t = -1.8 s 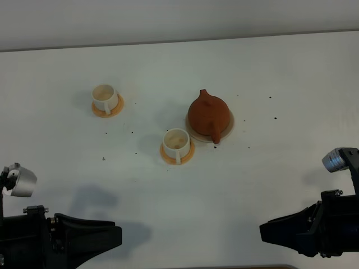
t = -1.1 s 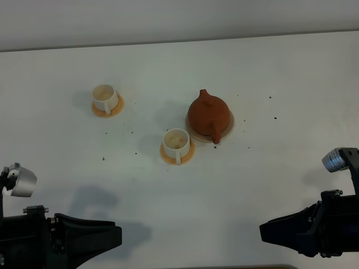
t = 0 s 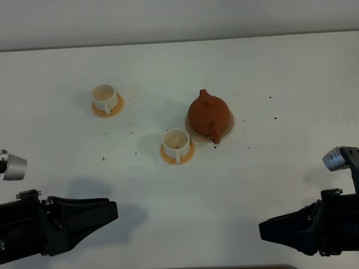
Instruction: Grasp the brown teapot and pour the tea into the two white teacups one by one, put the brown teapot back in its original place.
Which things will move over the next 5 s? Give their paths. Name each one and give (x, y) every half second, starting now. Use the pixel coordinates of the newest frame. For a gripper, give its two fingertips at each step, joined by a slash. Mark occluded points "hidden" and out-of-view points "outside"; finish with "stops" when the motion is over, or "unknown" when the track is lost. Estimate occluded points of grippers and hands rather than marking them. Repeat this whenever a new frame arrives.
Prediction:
left gripper: (117, 210)/(110, 206) (84, 193)/(78, 191) (53, 178)/(49, 177) outside outside outside outside outside outside outside outside
right gripper: (260, 231)/(268, 227) (265, 188)/(273, 184) (269, 148)/(279, 144) (271, 152)/(279, 149) (272, 155)/(279, 154) (273, 158)/(279, 159) (274, 155)/(279, 156) (274, 152)/(280, 153) (272, 140)/(275, 144) (261, 108)/(260, 117) (251, 108)/(259, 110)

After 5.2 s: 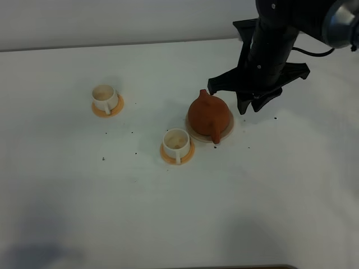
brown clay teapot: (209, 115) (209, 115) (209, 115) (209, 115) (209, 115) (209, 115) (209, 115) (209, 114) (211, 112) (212, 112) (212, 98)
right gripper: (242, 114)/(256, 111) (224, 122)/(237, 120) (211, 124)/(225, 121) (206, 127)/(224, 124) (210, 132)/(227, 129) (213, 137)/(229, 132) (215, 137)/(228, 132) (218, 134)/(228, 131) (222, 130)/(230, 127) (222, 128)/(230, 126) (225, 114)/(232, 111)

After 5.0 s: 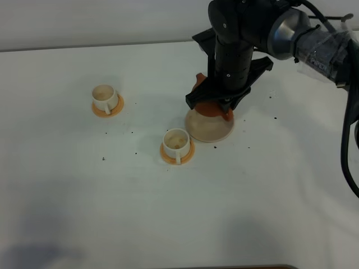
brown clay teapot: (212, 97) (190, 83) (158, 83) (141, 83) (132, 78) (131, 84) (136, 83) (134, 77) (126, 73) (124, 70) (121, 67)
right gripper: (225, 113)/(232, 110) (208, 98)/(214, 94) (178, 97)/(182, 92) (162, 96)/(166, 91) (154, 89)/(158, 83) (155, 90)/(158, 85) (160, 86)/(161, 80) (157, 78)/(157, 72) (149, 71)/(148, 66) (146, 66)/(144, 60) (143, 62)/(141, 57)

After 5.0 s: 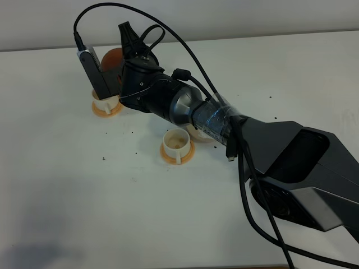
brown clay teapot: (121, 67) (118, 62) (117, 59) (119, 57) (120, 56) (121, 54) (122, 52) (122, 52) (122, 52) (122, 53) (124, 58)
right gripper: (143, 62)/(141, 57) (140, 56)/(137, 51) (138, 52)/(135, 47) (140, 49)/(137, 44) (141, 47)/(138, 42) (142, 46)/(139, 41) (142, 44)/(140, 39) (142, 44)/(140, 39) (142, 44)/(140, 39) (143, 45)/(140, 40) (145, 51)/(143, 46)

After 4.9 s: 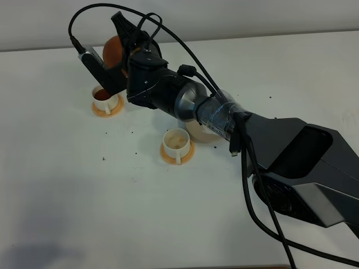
brown clay teapot: (122, 54) (129, 68) (141, 82) (143, 91) (141, 77) (138, 64) (163, 74) (189, 92) (212, 115) (234, 138) (229, 133)
right gripper: (144, 47)/(141, 42) (152, 64)/(149, 58) (165, 83)/(164, 77) (168, 97)/(169, 91) (166, 86)/(168, 81) (163, 76)/(167, 70) (188, 87)/(192, 81) (213, 105)/(218, 99) (237, 128)/(242, 123) (260, 151)/(264, 145) (256, 141)/(259, 135)

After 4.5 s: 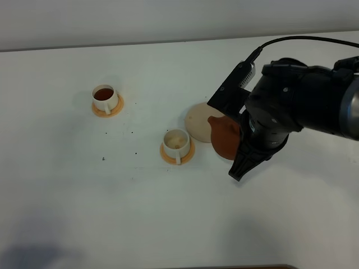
brown clay teapot: (234, 138) (229, 133) (224, 128) (219, 125) (213, 123) (208, 120) (207, 120) (207, 118) (205, 114) (202, 110) (200, 108)
right gripper: (260, 151)/(264, 145) (256, 141)/(259, 135) (252, 131)/(253, 125) (247, 123)/(246, 116) (240, 117)/(238, 110) (233, 111)/(231, 105) (232, 110)/(229, 104) (232, 107)/(229, 102) (230, 103)/(226, 98) (226, 99)/(222, 93) (224, 95)/(219, 90)

